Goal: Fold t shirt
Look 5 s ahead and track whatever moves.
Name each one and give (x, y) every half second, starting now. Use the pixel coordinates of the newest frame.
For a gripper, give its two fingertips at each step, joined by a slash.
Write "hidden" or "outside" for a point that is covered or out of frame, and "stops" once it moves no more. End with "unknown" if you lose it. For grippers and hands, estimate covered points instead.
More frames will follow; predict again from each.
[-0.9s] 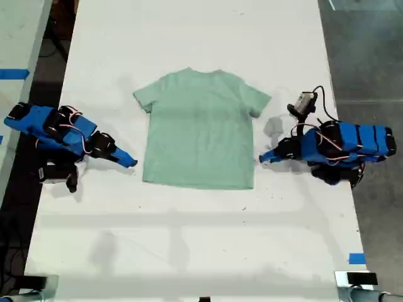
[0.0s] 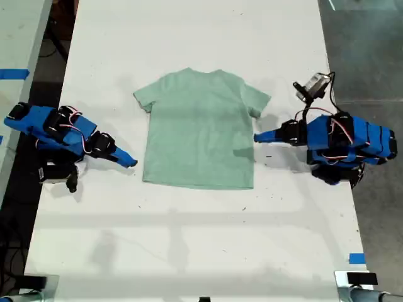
robot's right gripper: (258, 141)/(256, 140) (273, 92)/(264, 87) (275, 104)/(263, 100) (273, 99)/(272, 99) (273, 93)/(272, 92) (246, 78)/(245, 78) (209, 102)/(209, 102) (210, 109)/(209, 109) (251, 74)/(245, 72) (259, 135)/(258, 135) (267, 158)/(264, 157)

